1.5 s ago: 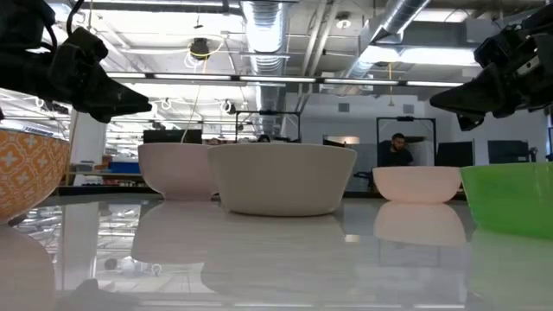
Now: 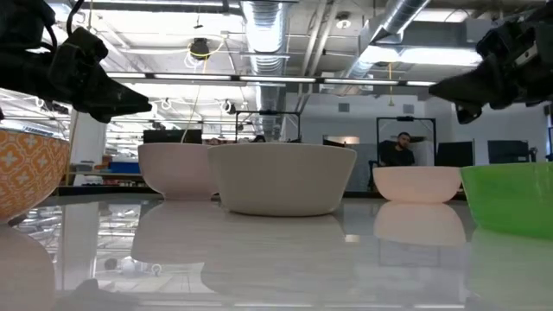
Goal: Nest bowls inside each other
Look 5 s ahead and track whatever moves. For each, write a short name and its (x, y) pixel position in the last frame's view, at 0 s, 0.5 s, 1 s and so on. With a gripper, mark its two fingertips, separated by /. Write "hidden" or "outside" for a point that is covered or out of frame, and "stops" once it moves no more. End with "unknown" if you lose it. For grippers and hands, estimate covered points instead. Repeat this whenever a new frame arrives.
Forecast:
small light pink bowl: (417, 184) (417, 184) (417, 184) (417, 184) (417, 184) (417, 184) (395, 155) (355, 115) (272, 81) (232, 106) (192, 130)
robot's right gripper: (424, 91)/(423, 93) (416, 51)/(415, 54) (412, 93)/(425, 97) (429, 130)/(450, 131) (449, 168)/(474, 164) (439, 186)/(462, 186) (441, 177)/(442, 177) (377, 109)/(377, 109) (281, 95)/(281, 96) (231, 127)/(231, 127) (219, 143)/(220, 144)

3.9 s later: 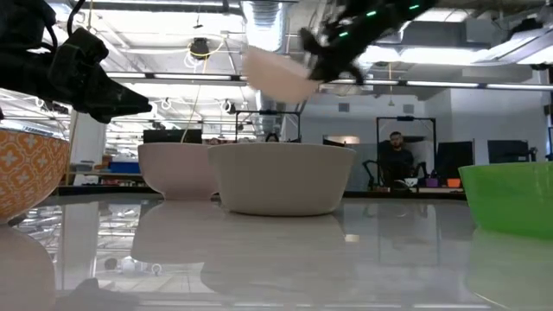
small light pink bowl: (280, 76) (240, 101) (200, 125) (187, 142) (186, 147) (191, 158) (192, 161) (192, 161) (191, 158) stops
robot's right gripper: (300, 88)/(300, 88) (237, 122)/(237, 122) (220, 144)/(221, 144) (216, 155)/(216, 155) (212, 154)/(218, 156) (217, 144)/(229, 147) (219, 129)/(233, 132) (212, 136)/(214, 136) (218, 139)/(218, 139) (218, 152)/(218, 152) (176, 129)/(176, 130)

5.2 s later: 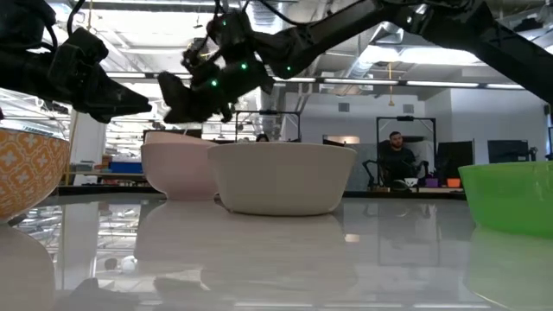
beige bowl: (282, 178) (282, 178) (282, 178) (282, 178) (282, 178) (282, 178) (282, 178) (282, 178) (282, 178) (264, 178) (241, 144)
robot's right gripper: (166, 119)/(166, 119) (150, 130)/(150, 130) (152, 136)/(152, 136) (144, 127)/(144, 127) (147, 134)/(147, 134) (178, 100)/(178, 100) (271, 83)/(276, 87) (321, 128)/(341, 131) (310, 168)/(334, 170) (312, 179)/(317, 180) (283, 143)/(284, 143)

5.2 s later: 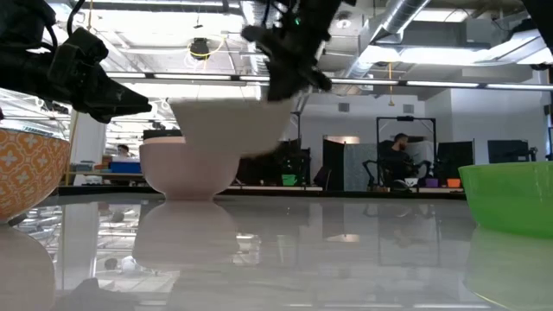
beige bowl: (232, 127) (213, 115) (194, 104) (192, 124) (192, 141) (191, 154) stops
robot's right gripper: (264, 111)/(265, 111) (250, 77)/(251, 78) (227, 107)/(228, 108) (225, 127)/(225, 127) (224, 134)/(227, 136) (224, 132)/(232, 137) (207, 111)/(220, 121) (225, 129)/(226, 129) (224, 136)/(224, 136) (222, 140)/(222, 140) (209, 114)/(209, 114)

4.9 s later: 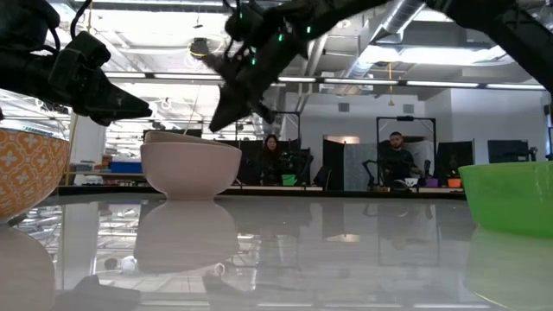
orange patterned bowl: (28, 174) (28, 174) (28, 174) (28, 174) (28, 174) (29, 173) (38, 147) (81, 51) (173, 69) (183, 109) (182, 140)
robot's right gripper: (209, 126)/(209, 126) (257, 75)/(258, 76) (184, 10)/(190, 18) (73, 104)/(109, 130) (25, 135)/(79, 166) (13, 155)/(64, 178) (22, 161)/(27, 164) (116, 52)/(118, 54) (199, 69)/(200, 70) (197, 125)/(198, 126) (195, 148)/(196, 149)

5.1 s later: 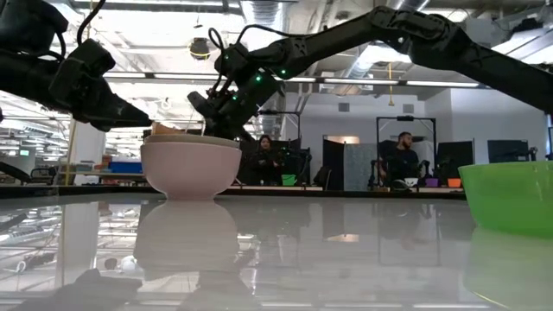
robot's right gripper: (196, 150)/(197, 151) (204, 157)/(205, 157) (203, 157)/(207, 159) (200, 154)/(211, 159) (207, 125)/(220, 133) (266, 113)/(277, 122) (320, 76)/(318, 93) (395, 58)/(387, 72) (520, 124)/(520, 132) (545, 164)/(549, 168) (533, 211)/(534, 207)

